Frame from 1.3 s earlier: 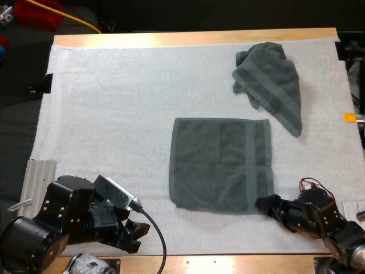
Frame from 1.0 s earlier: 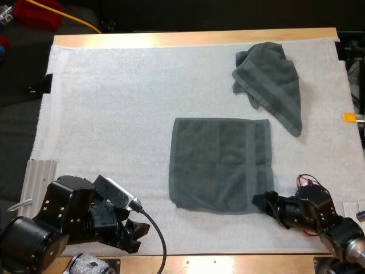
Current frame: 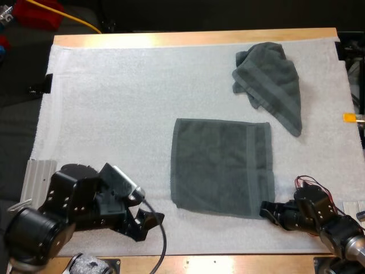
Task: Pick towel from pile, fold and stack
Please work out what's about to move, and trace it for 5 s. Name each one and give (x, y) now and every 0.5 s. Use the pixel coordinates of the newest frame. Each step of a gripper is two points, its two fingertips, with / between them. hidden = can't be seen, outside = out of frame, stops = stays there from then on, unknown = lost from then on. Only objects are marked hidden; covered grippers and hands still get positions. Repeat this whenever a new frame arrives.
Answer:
dark gray towel: (222, 168) (222, 168) (222, 168) (222, 168) (222, 168) (222, 168) (222, 168) (222, 168) (222, 168) (222, 169) (221, 176)
robot's left gripper: (143, 202)/(164, 215) (153, 204)/(173, 209) (161, 198)/(180, 200) (167, 196)/(187, 195) (175, 198)/(194, 196) (185, 201)/(201, 198) (184, 212)/(197, 210) (184, 212)/(189, 211) (184, 205)/(184, 205) (182, 204)/(183, 204) (178, 221)/(179, 221)
robot's right gripper: (264, 210)/(267, 211) (264, 211)/(267, 211) (264, 211)/(266, 211) (264, 211)/(266, 211) (264, 211)/(266, 211) (263, 212)/(266, 212) (263, 212)/(266, 212) (263, 212)/(266, 212) (263, 211)/(265, 211) (262, 203)/(264, 203) (258, 216)/(261, 216)

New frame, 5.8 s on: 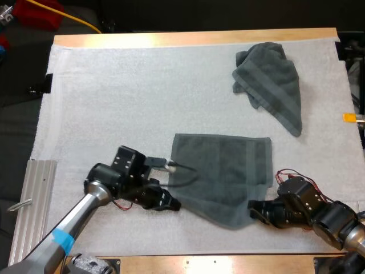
dark gray towel: (221, 179) (221, 169) (221, 163) (221, 161) stops
robot's left gripper: (182, 202)/(182, 202) (189, 188)/(189, 188) (196, 168)/(197, 168) (189, 155)/(190, 155) (191, 157)/(192, 157) (188, 155)/(200, 150) (185, 147)/(198, 145) (171, 153)/(188, 155) (159, 163)/(177, 167) (158, 166)/(176, 170) (158, 166)/(176, 170)
robot's right gripper: (253, 208)/(255, 208) (255, 185)/(258, 185) (256, 173)/(258, 174) (258, 163)/(260, 164) (260, 160)/(262, 161) (254, 138)/(267, 146) (249, 140)/(263, 144) (253, 154)/(268, 156) (263, 162)/(280, 164) (279, 158)/(301, 157) (280, 160)/(298, 160)

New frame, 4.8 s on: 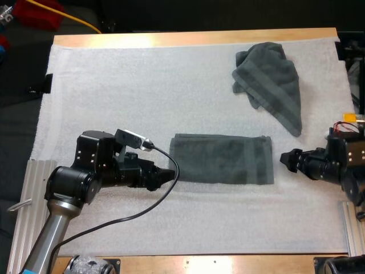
dark gray towel: (221, 159) (221, 159) (221, 159) (220, 159) (221, 160) (243, 158) (243, 157) (237, 157) (231, 157) (228, 158) (227, 158)
robot's left gripper: (158, 166)/(176, 170) (156, 172)/(175, 176) (155, 176)/(174, 179) (155, 176)/(174, 180) (155, 178)/(174, 182) (155, 181)/(174, 185) (156, 180)/(174, 184) (158, 180)/(176, 184) stops
robot's right gripper: (283, 159)/(304, 158) (273, 158)/(289, 158) (266, 157)/(280, 160) (254, 159)/(268, 160) (263, 165)/(265, 165) (291, 158)/(294, 157) (277, 154)/(280, 153) (245, 154)/(248, 154) (232, 156)/(234, 156) (221, 156)/(229, 156) (206, 158)/(221, 157)

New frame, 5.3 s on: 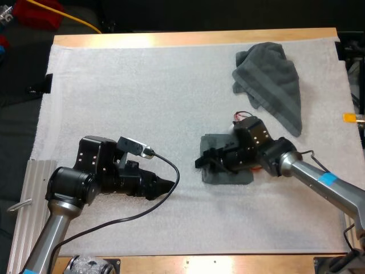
robot's left gripper: (158, 178)/(176, 182) (158, 178)/(176, 182) (159, 176)/(177, 180) (161, 168)/(178, 173) (162, 152)/(180, 156) (170, 150)/(188, 149) (187, 165)/(204, 160) (201, 167)/(217, 158) (204, 168)/(219, 157) (218, 173)/(236, 162) (223, 171)/(234, 165)
robot's right gripper: (198, 165)/(213, 161) (200, 162)/(214, 158) (220, 163)/(238, 153) (229, 169)/(253, 153) (233, 174)/(257, 159) stops

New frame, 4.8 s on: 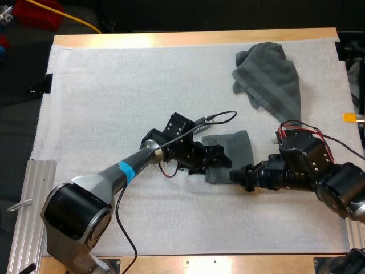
dark gray towel: (229, 158) (215, 153) (202, 148) (184, 145) (147, 149) (117, 150) (100, 150) (95, 153) stops
robot's left gripper: (221, 172)/(236, 163) (228, 169)/(229, 169) (216, 152)/(217, 152) (178, 149)/(179, 149) (133, 152)/(134, 152) (106, 151)/(108, 151) (91, 152)/(92, 152) (67, 154)/(92, 150) (67, 141)/(94, 136) (70, 133)/(97, 127) (92, 138)/(120, 139)
robot's right gripper: (233, 175)/(257, 161) (233, 175)/(257, 161) (232, 175)/(255, 161) (229, 171)/(252, 157) (227, 173)/(250, 158) (227, 174)/(249, 160) (226, 176)/(248, 161) (226, 176)/(248, 161) (226, 176)/(248, 161) (235, 166)/(259, 151) (298, 154)/(330, 145)

